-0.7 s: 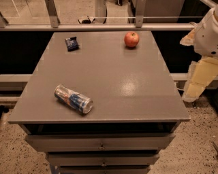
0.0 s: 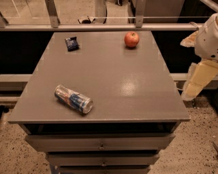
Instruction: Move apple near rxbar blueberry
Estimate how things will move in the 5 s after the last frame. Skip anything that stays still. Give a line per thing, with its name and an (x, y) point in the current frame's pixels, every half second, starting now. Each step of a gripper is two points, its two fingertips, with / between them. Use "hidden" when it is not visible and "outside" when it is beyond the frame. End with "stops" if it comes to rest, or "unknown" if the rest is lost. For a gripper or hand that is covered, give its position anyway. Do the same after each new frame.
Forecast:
robot gripper with yellow fingers: (186, 98)/(182, 43) (173, 86)/(174, 39) (160, 75)/(166, 35) (147, 65)/(158, 32) (136, 58)/(149, 29) (131, 54)/(145, 26) (128, 49)/(144, 24) (126, 46)/(142, 24) (124, 46)/(140, 26) (124, 47)/(137, 30) (125, 43)/(132, 34)

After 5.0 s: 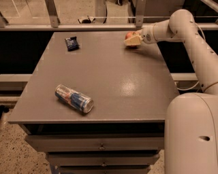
red apple: (132, 39) (131, 38) (130, 39) (125, 37) (114, 31) (101, 34) (95, 36) (92, 38) (89, 40) (87, 41) (88, 42)
robot gripper with yellow fingers: (125, 43)/(132, 34) (125, 42)/(131, 33) (123, 42)/(130, 34) (119, 41)/(126, 32) (108, 35)/(115, 25) (94, 38)/(101, 29) (88, 40)/(95, 31) (85, 41)/(92, 33) (82, 43)/(89, 34) (78, 47)/(89, 33) (79, 48)/(94, 30)

